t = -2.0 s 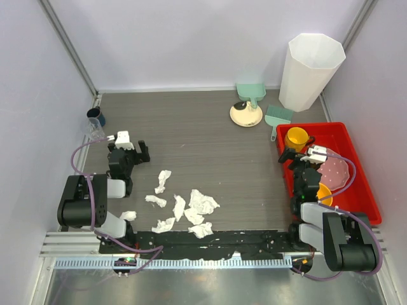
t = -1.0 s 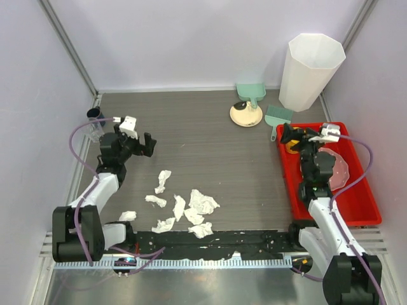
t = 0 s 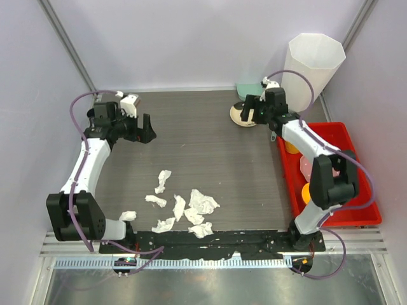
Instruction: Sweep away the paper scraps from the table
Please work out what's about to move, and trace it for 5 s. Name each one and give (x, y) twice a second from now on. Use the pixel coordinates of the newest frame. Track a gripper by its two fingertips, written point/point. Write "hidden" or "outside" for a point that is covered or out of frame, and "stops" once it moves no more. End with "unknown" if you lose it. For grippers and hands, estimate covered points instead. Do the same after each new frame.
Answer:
cream plate with dark patch: (246, 114) (246, 114) (246, 114) (240, 115) (230, 117) (206, 103) (200, 98) stops
robot's right gripper: (243, 115)/(261, 116) (253, 119)/(262, 127) (252, 121)/(255, 129) (254, 122)/(254, 122) (242, 126)/(242, 126) (212, 112)/(212, 113) (209, 102)/(212, 109) (209, 104)/(223, 112) (245, 100)/(260, 99) (272, 109)/(285, 107) (264, 123)/(273, 120)

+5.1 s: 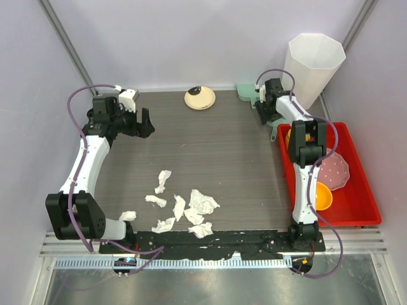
green hand brush: (278, 121) (270, 128) (250, 145) (238, 150) stops
green dustpan: (251, 94) (251, 94) (251, 94) (251, 94) (251, 94) (249, 94) (249, 94) (249, 94) (249, 94) (244, 94) (218, 104)
robot's right gripper: (263, 124)/(271, 121) (259, 126)/(259, 126) (233, 146)/(233, 146) (216, 138)/(232, 131) (249, 93)/(268, 91) (245, 106)/(262, 103) (244, 94)/(260, 95) (238, 93)/(255, 99) (241, 106)/(252, 109) (250, 113)/(255, 115) (207, 127)/(213, 128)

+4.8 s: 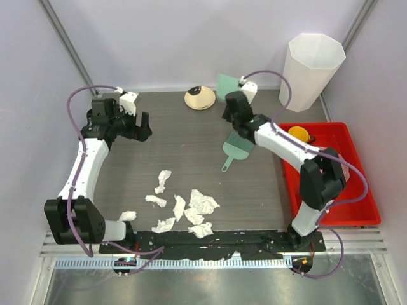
green dustpan: (231, 93) (190, 129) (187, 133) (185, 136) stops
tall white octagonal bin: (310, 72) (310, 72) (310, 72) (310, 72) (310, 72) (310, 72) (311, 72) (255, 83) (244, 90) (234, 90) (222, 95)
robot's right gripper: (229, 111)/(234, 112) (191, 145)/(197, 145) (180, 149)/(196, 150) (184, 120)/(204, 109) (272, 65)/(294, 57) (291, 69)/(312, 60) (286, 74)/(287, 73) (239, 81)/(239, 81) (224, 95)/(224, 94) (216, 93)/(216, 93) (205, 106)/(205, 106)

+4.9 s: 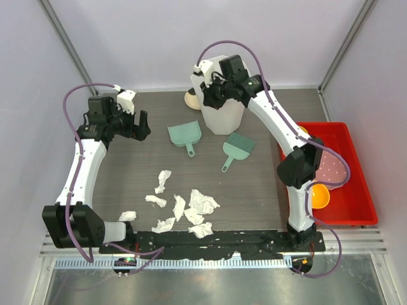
green dustpan: (185, 136) (185, 136) (185, 136) (185, 136) (185, 136) (184, 136) (178, 136) (160, 145) (147, 151) stops
tall white octagonal bin: (221, 94) (225, 102) stops
robot's left gripper: (132, 124)/(150, 131) (132, 124)/(151, 131) (133, 126)/(151, 131) (161, 144)/(179, 145) (180, 150)/(200, 149) (184, 151)/(198, 149) (181, 152)/(185, 152) (143, 159)/(147, 162) (125, 160)/(128, 164) (123, 142)/(137, 155) (212, 150)/(220, 169)
robot's right gripper: (204, 105)/(204, 105) (206, 107)/(206, 107) (198, 115)/(210, 102) (211, 85)/(232, 73) (234, 109)/(257, 103) (238, 119)/(261, 113) (237, 119)/(260, 113) (231, 124)/(252, 116) (230, 129)/(251, 121) (232, 130)/(253, 122) (269, 122)/(294, 122)

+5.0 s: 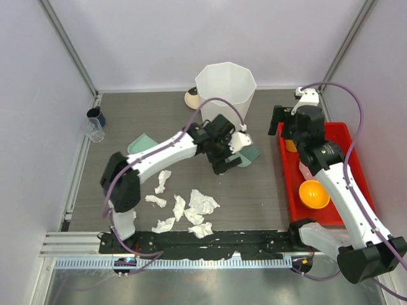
green hand brush: (240, 156) (240, 156) (244, 160) (231, 169) (211, 163) (207, 170) (209, 174) (207, 159) (197, 136) (195, 136) (189, 141)
robot's left gripper: (217, 152)/(224, 171) (221, 161)/(230, 175) (225, 172)/(226, 172) (210, 178)/(211, 179) (192, 177)/(193, 178) (185, 183)/(185, 184) (186, 185)/(187, 186) (167, 120)/(182, 138) (176, 122)/(182, 145) (187, 133)/(187, 146) (184, 142)/(184, 143)
robot's right gripper: (271, 122)/(297, 124) (275, 124)/(301, 125) (274, 124)/(300, 125) (256, 137)/(276, 125) (224, 191)/(225, 164) (214, 195)/(209, 175) (208, 177)/(207, 175) (210, 160)/(211, 158) (200, 139)/(200, 137) (197, 140)/(198, 138) (195, 137)/(200, 114)

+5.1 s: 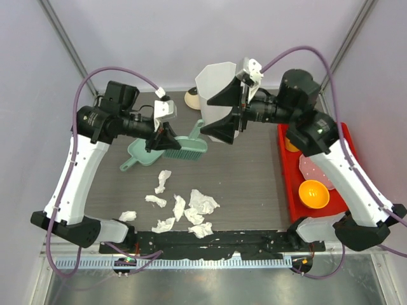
green hand brush: (187, 142) (189, 159) (190, 159) (190, 159) (194, 159) (203, 158) (201, 159) (198, 160) (169, 175) (145, 188) (146, 183)
green dustpan: (144, 152) (144, 152) (144, 152) (144, 152) (144, 152) (144, 152) (144, 152) (144, 150) (134, 136) (114, 119) (100, 109)
small white paper scrap: (128, 216) (128, 216) (128, 216) (128, 216) (128, 216) (128, 216) (128, 216) (128, 216) (128, 216) (132, 207) (138, 195)
robot's left gripper: (182, 145)/(182, 146) (183, 158)/(183, 160) (185, 158)/(185, 160) (186, 158)/(186, 160) (181, 144)/(185, 166) (126, 129)/(147, 142) (121, 160)/(134, 176) (121, 164)/(129, 174) (113, 157)/(115, 159) (76, 132)/(81, 134) (75, 136)/(80, 139)
robot's right gripper: (201, 129)/(207, 103) (209, 159)/(212, 136) (207, 155)/(208, 141) (204, 153)/(204, 145) (206, 151)/(206, 149) (212, 151)/(213, 150) (211, 155)/(212, 153) (211, 154)/(212, 153) (178, 168)/(179, 166) (134, 193)/(134, 192) (144, 176)/(145, 175)

